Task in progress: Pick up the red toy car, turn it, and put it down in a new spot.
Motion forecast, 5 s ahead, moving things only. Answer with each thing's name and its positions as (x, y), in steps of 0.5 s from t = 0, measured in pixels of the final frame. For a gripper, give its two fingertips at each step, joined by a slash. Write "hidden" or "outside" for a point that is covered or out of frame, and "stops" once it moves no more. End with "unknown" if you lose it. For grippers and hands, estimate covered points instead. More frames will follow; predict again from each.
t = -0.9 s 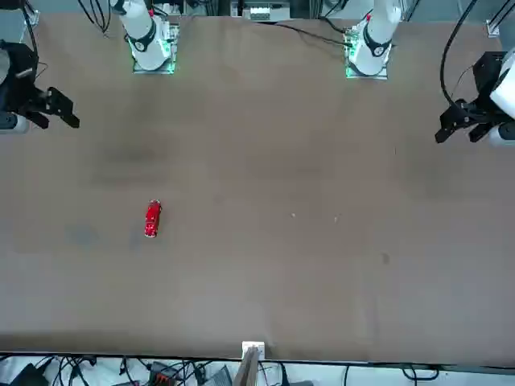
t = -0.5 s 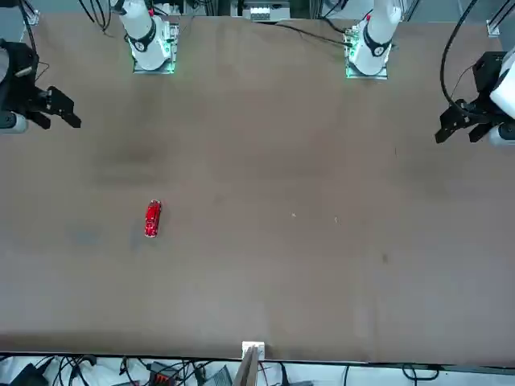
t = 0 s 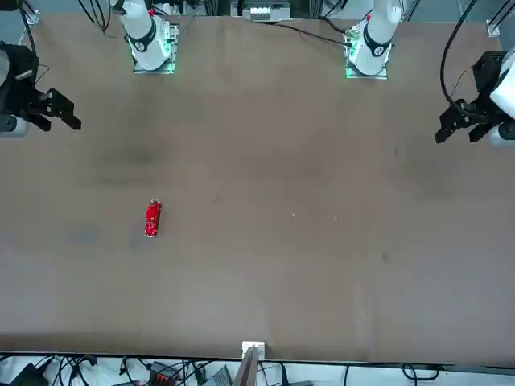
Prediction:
red toy car: (153, 219) (153, 219) (153, 219) (153, 219) (153, 219) (153, 219) (153, 219) (153, 219) (152, 219) (139, 213) (108, 196)
left gripper: (80, 129)/(49, 129) (81, 127)/(51, 129) (85, 121)/(55, 123) (95, 132)/(67, 133) (119, 163)/(94, 162) (136, 183)/(111, 181) (152, 203)/(129, 201) (165, 218)/(142, 216) (162, 218)/(144, 216) (147, 212)/(131, 209) (117, 199)/(100, 191)

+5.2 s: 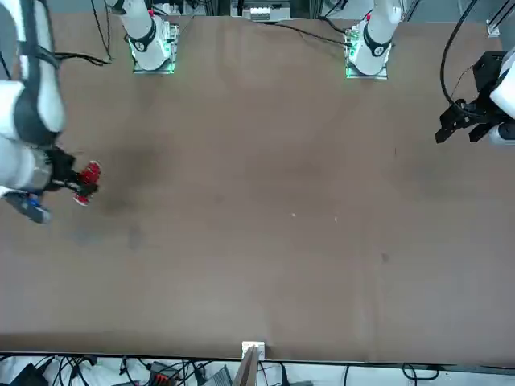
red toy car: (87, 183) (50, 199) (25, 225) (18, 237) (22, 239) stops
left gripper: (96, 191)/(78, 179) (54, 208)/(47, 189) (26, 235)/(28, 214) (17, 247)/(22, 227) (19, 249)/(25, 229) (20, 251)/(27, 228) (13, 249)/(20, 222) outside (35, 187)/(14, 163) (51, 176)/(28, 161) (73, 163)/(45, 158)

